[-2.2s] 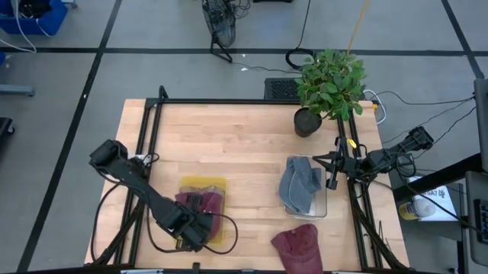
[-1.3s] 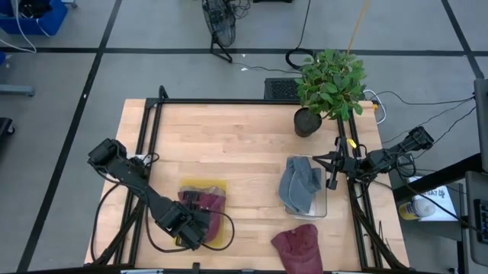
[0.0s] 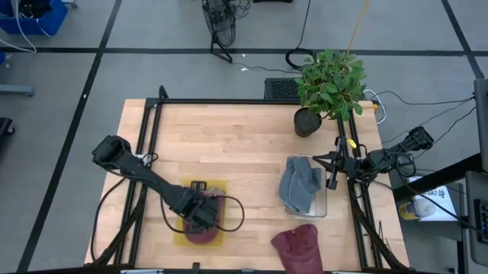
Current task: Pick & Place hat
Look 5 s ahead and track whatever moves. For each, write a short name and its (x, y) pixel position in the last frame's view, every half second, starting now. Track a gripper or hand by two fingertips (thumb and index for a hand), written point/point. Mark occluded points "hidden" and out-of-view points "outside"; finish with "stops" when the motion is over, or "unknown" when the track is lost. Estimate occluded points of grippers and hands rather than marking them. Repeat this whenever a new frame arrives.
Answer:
maroon baseball cap: (299, 250) (299, 250) (299, 250) (299, 250) (299, 250) (299, 250) (299, 250) (299, 250) (299, 250) (292, 249) (281, 249)
robot's left gripper: (203, 207)/(203, 208) (202, 207)/(202, 208) (206, 194)/(206, 196) (201, 185)/(201, 185) (194, 174)/(194, 175) stops
robot's right gripper: (312, 157)/(312, 157) (312, 157)/(312, 157) (312, 157)/(312, 157) (312, 157)/(312, 157) (312, 157)/(312, 157) (304, 161)/(304, 161) (290, 217)/(290, 217) (290, 252)/(290, 248) (297, 262)/(297, 250) (302, 264)/(302, 252) (300, 263)/(300, 262)

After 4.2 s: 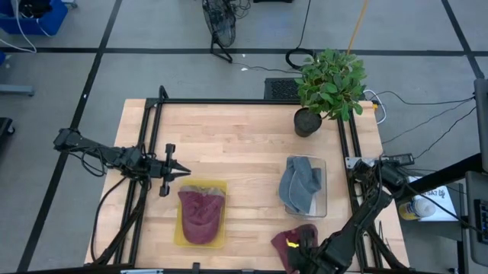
maroon baseball cap: (299, 250) (287, 249) (276, 249) (252, 233) (220, 218) (201, 217) stops
robot's left gripper: (192, 172)/(192, 174) (193, 173)/(192, 175) (193, 173)/(192, 175) (191, 169)/(190, 172) (189, 152)/(190, 154) (186, 153)/(187, 155) (187, 158)/(187, 160) (183, 176)/(183, 179) stops
robot's right gripper: (297, 264)/(297, 251) (302, 263)/(301, 254) (293, 267)/(293, 266) (256, 239)/(256, 239) (229, 224)/(229, 223) (203, 217)/(203, 217) (209, 215)/(209, 215) (208, 218)/(208, 216) (202, 231)/(201, 220) (203, 223)/(201, 210) (252, 208)/(252, 208)

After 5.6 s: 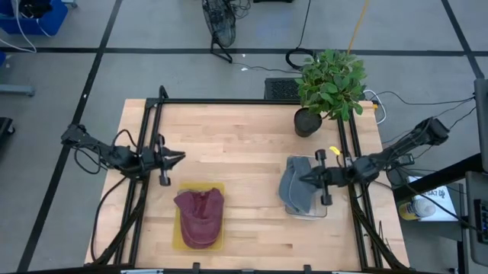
robot's left gripper: (186, 154)/(187, 156) (188, 153)/(189, 155) (202, 175)/(202, 175) (211, 215)/(211, 216) (207, 215)/(207, 215) (206, 216)/(206, 216) (209, 209)/(209, 210) (200, 195)/(200, 195) (192, 177)/(192, 177) (183, 170)/(183, 170) (192, 167)/(192, 167)
robot's right gripper: (297, 178)/(297, 178) (303, 176)/(303, 176) (304, 168)/(304, 168) (304, 168)/(304, 168) (304, 168)/(304, 168) (304, 168)/(304, 168) (304, 168)/(304, 168) (303, 164)/(303, 164) (305, 161)/(305, 161) stops

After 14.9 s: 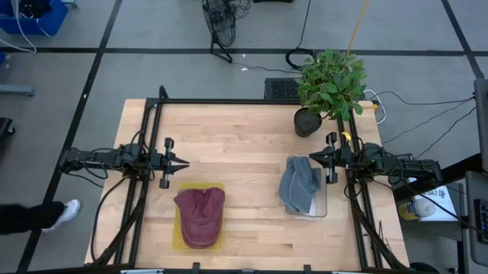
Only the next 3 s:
hand on the right: outside (49, 151)/(47, 158) (111, 100)/(109, 106) (188, 64)/(184, 71) (253, 28)/(249, 33) (296, 5)/(292, 8) outside

